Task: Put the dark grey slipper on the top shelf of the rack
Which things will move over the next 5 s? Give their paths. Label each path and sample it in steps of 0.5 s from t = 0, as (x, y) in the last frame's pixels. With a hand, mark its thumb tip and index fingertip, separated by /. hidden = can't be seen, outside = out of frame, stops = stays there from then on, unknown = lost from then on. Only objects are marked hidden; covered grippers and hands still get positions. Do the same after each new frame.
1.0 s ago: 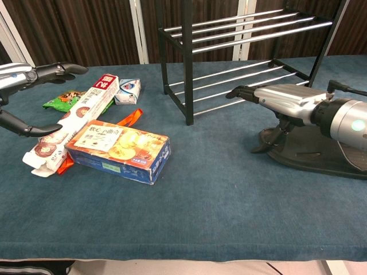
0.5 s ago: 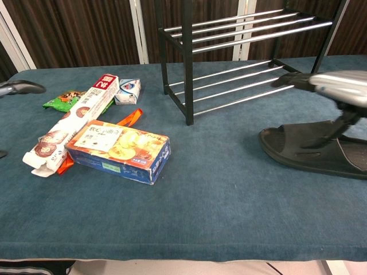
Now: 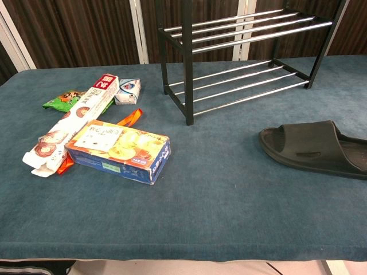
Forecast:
dark grey slipper: (325, 150) (323, 149) (321, 147) (318, 110) (306, 92) (313, 76) (333, 30) (315, 7) (304, 1) (279, 3) (262, 15)
right robot hand: outside (366, 172)/(363, 130) (366, 173)/(358, 134) (354, 143)/(356, 105) (338, 130)/(344, 90) (348, 135)/(350, 89) outside (333, 40)/(347, 13) (296, 19)/(318, 3) (270, 17)/(294, 3) (267, 16)/(291, 9)

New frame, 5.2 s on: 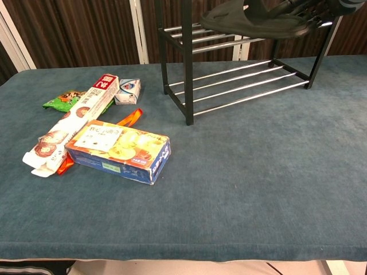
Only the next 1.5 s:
dark grey slipper: (256, 19) (248, 18) stops
right robot hand: (266, 15)/(290, 11) (264, 11)/(288, 10) (284, 18)/(307, 13) outside

